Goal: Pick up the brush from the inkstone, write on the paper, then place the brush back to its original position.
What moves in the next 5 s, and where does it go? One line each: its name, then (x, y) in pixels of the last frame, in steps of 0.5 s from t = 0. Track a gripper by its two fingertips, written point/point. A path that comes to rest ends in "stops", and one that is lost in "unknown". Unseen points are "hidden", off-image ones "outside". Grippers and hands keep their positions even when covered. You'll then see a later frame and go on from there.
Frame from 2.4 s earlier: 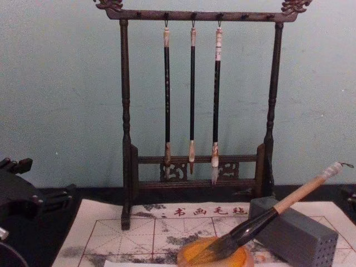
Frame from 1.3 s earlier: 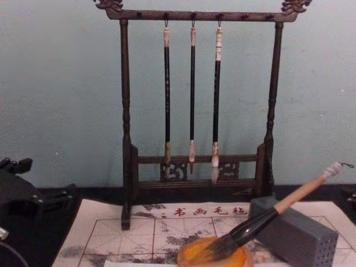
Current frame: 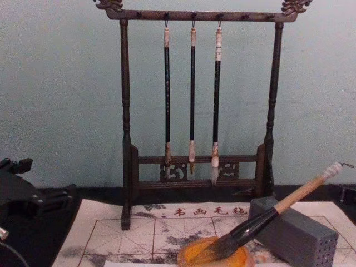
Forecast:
large calligraphy brush with wooden handle: (264, 217) (264, 217) (264, 217) (264, 217) (264, 217) (264, 217) (264, 217) (264, 217) (264, 217) (265, 213) (267, 206)
robot's right gripper: (333, 188)/outside (312, 178)/(340, 199) (302, 171)/(327, 198) (302, 168)/(326, 196) (301, 167)/(324, 196) (301, 167)/(324, 196) (303, 171)/(321, 193) (310, 178)/(316, 187) (311, 179)/(316, 186) (312, 179)/(316, 185) (317, 164)/(321, 172)

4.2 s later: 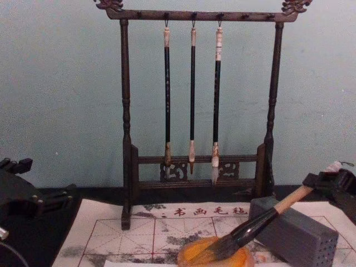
large calligraphy brush with wooden handle: (264, 217) (266, 210) (268, 203) (269, 198) (262, 198) (256, 199) (246, 206) (235, 216) (226, 229) (222, 234) (220, 240)
robot's right gripper: (311, 180)/(316, 186) (314, 174)/(318, 181) (318, 161)/(321, 168) (319, 151)/(322, 158) (316, 142)/(319, 150) (304, 144)/(307, 153) (292, 149)/(295, 157) (279, 155)/(282, 163) (267, 167)/(271, 174) (261, 170)/(265, 176) (255, 173)/(260, 180)

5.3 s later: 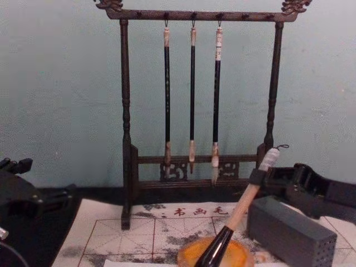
large calligraphy brush with wooden handle: (220, 242) (226, 238) (233, 234) (237, 226) (241, 219) (246, 211) (252, 204) (258, 196) (262, 199) (265, 203) (265, 207)
robot's right gripper: (256, 175)/(260, 181) (260, 173)/(265, 178) (267, 170)/(271, 176) (275, 163)/(279, 169) (282, 154)/(286, 161) (283, 154)/(287, 161) (289, 150)/(293, 157) (302, 146)/(306, 154) (307, 150)/(311, 157) (310, 154)/(314, 161) (310, 160)/(315, 167)

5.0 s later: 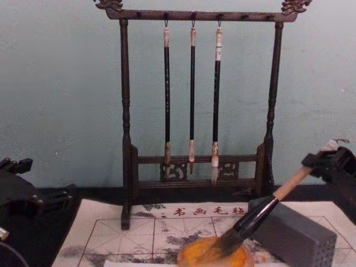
large calligraphy brush with wooden handle: (265, 207) (265, 210) (264, 213) (264, 215) stops
robot's right gripper: (310, 160)/(315, 167) (310, 166)/(315, 173) (310, 171)/(315, 178) (311, 176)/(316, 183) (311, 175)/(316, 183) (309, 173)/(316, 183) (303, 165)/(320, 190) (301, 161)/(324, 194) (310, 156)/(335, 186) (346, 170)/outside (346, 200)/outside

